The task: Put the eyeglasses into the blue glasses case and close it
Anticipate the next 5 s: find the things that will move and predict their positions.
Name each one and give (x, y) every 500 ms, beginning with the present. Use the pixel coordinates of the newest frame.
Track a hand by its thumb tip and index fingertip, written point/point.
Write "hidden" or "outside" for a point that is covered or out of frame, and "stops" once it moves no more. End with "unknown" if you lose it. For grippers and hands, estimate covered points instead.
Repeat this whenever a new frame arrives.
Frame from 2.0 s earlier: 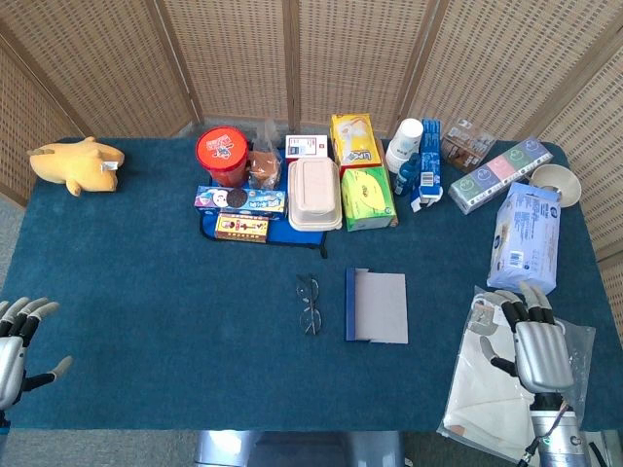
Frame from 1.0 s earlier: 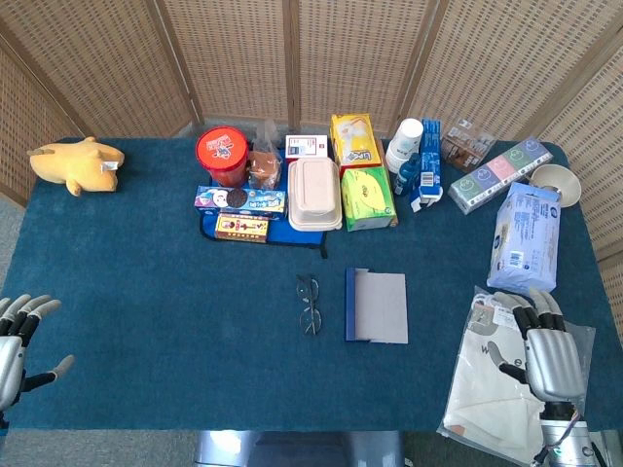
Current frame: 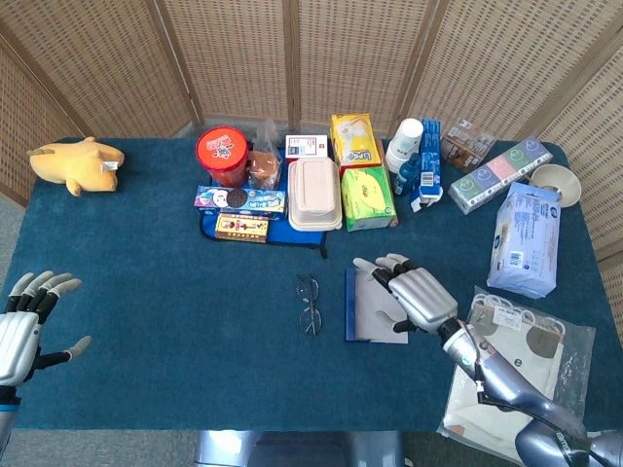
blue glasses case with grey lining: (376, 306) (376, 306) (376, 306) (376, 306) (376, 306) (387, 317) (400, 317) (404, 320) stops
left robot hand: (90, 339)/(80, 282) (92, 335)/(84, 279) (92, 331)/(83, 275) (90, 332)/(79, 275) (92, 331)/(83, 274) (96, 331)/(87, 274) (99, 332)/(90, 275) (101, 332)/(93, 275) (98, 333)/(90, 277) stops
right robot hand: (378, 312)/(354, 261) (346, 305)/(318, 258) (325, 304)/(296, 260) (324, 303)/(297, 260) (343, 296)/(317, 254) (374, 289)/(352, 246) (411, 294)/(388, 243) (428, 299)/(406, 245) (404, 297)/(382, 244) (407, 315)/(374, 258) (400, 315)/(368, 259)

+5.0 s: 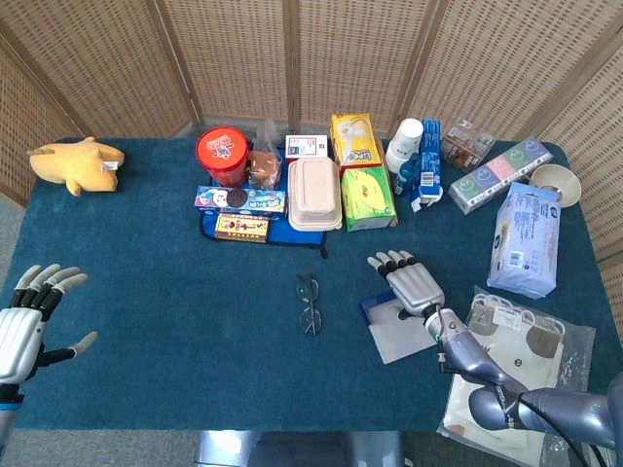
black wire-frame eyeglasses: (309, 305) (309, 305) (309, 305) (309, 305) (309, 305) (309, 305) (309, 305) hidden (309, 305) (309, 305) (339, 296)
blue glasses case with grey lining: (404, 320) (397, 298) stops
left robot hand: (95, 334)/(87, 277) (92, 336)/(83, 279) (94, 336)/(85, 279) (94, 336)/(85, 279) (92, 337)/(82, 280) (87, 339)/(77, 282) (85, 339)/(73, 283) (84, 340)/(73, 283) (85, 339)/(75, 283) (89, 339)/(78, 282) (94, 338)/(84, 281)
right robot hand: (400, 315)/(368, 259) (400, 284)/(380, 225) (400, 289)/(381, 230) (372, 306)/(350, 250) (338, 335)/(307, 286) (312, 330)/(280, 279) (300, 324)/(267, 274) (295, 333)/(269, 296) (302, 342)/(279, 312) (324, 343)/(301, 312) (354, 334)/(334, 301)

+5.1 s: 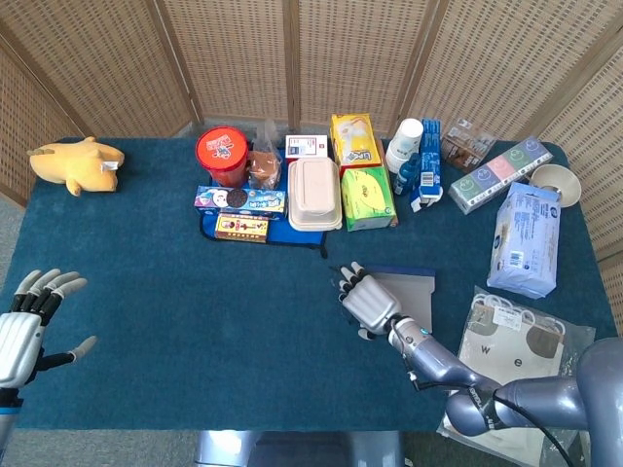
black wire-frame eyeglasses: (346, 295) (354, 300) hidden hidden hidden (356, 300) (362, 304) (362, 304) (362, 304) (362, 304) (369, 310)
left robot hand: (95, 338)/(86, 281) (98, 339)/(90, 282) (95, 340)/(87, 283) (88, 341)/(78, 284) (84, 341)/(74, 285) stops
right robot hand: (360, 332)/(341, 299) (362, 337)/(347, 302) (348, 323)/(331, 283) (336, 310)/(316, 264) (338, 309)/(314, 260) (365, 308)/(339, 257) (391, 310)/(361, 255) (373, 326)/(354, 284) (359, 330)/(343, 295) (360, 330)/(344, 296) (367, 333)/(354, 300)

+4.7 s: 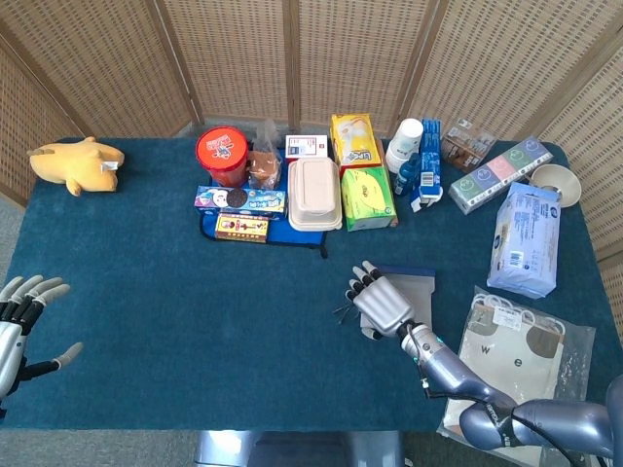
black wire-frame eyeglasses: (362, 304) (373, 314) (375, 314) (379, 313) (382, 312) (384, 313) (388, 320) (391, 322) (393, 312) (397, 301) (401, 295)
right robot hand: (363, 330)/(348, 296) (369, 336)/(358, 304) (375, 330)/(359, 299) (383, 326)/(365, 296) (389, 325)/(372, 296) (391, 324)/(374, 299) (390, 327)/(373, 305) (391, 326)/(377, 304) (399, 320)/(382, 293) (405, 309)/(388, 279) (409, 303)/(394, 272)

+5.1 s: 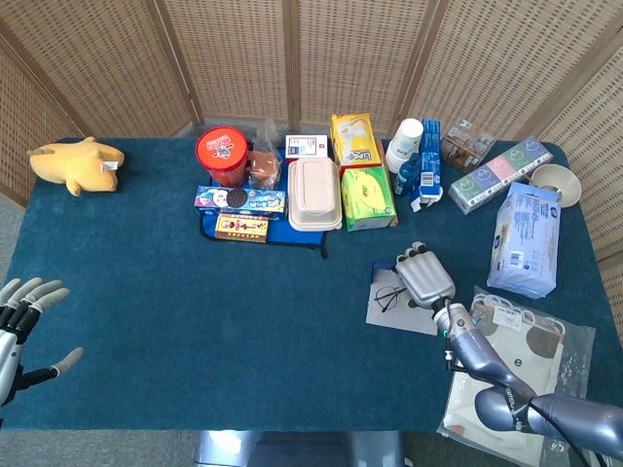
left robot hand: (82, 349)/(68, 291) (83, 350)/(70, 291) (81, 351)/(67, 293) (82, 351)/(69, 293) (80, 351)/(66, 293) (75, 353)/(59, 294) stops
right robot hand: (410, 303)/(394, 270) (417, 302)/(402, 269) (414, 301)/(396, 267) (420, 300)/(400, 260) (414, 300)/(396, 262) (409, 300)/(390, 262) (409, 300)/(382, 245) (407, 298)/(379, 237) (408, 297)/(380, 236) (407, 298)/(379, 237) (404, 310)/(373, 250)

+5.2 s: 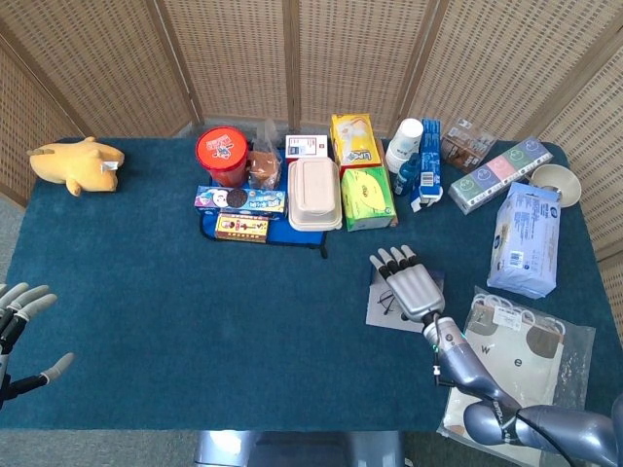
black wire-frame eyeglasses: (404, 297) (404, 297) (404, 297) (404, 297) (404, 293) (404, 285) (406, 282) (406, 282) (406, 282) (406, 282) (407, 288)
left robot hand: (73, 355)/(56, 297) (67, 357)/(50, 300) (69, 356)/(51, 298) (68, 356)/(50, 298) (68, 357)/(50, 299) (68, 357)/(50, 300) (66, 357)/(49, 300) (67, 357)/(49, 300) (70, 356)/(53, 300) (78, 357)/(64, 300) (82, 360)/(68, 303)
right robot hand: (403, 316)/(371, 257) (391, 306)/(359, 248) (396, 308)/(364, 249) (404, 312)/(372, 253) (406, 303)/(375, 245) (409, 290)/(380, 232) (415, 287)/(388, 228) (413, 291)/(387, 233) (402, 299)/(378, 242) (399, 305)/(378, 251) (397, 317)/(379, 263)

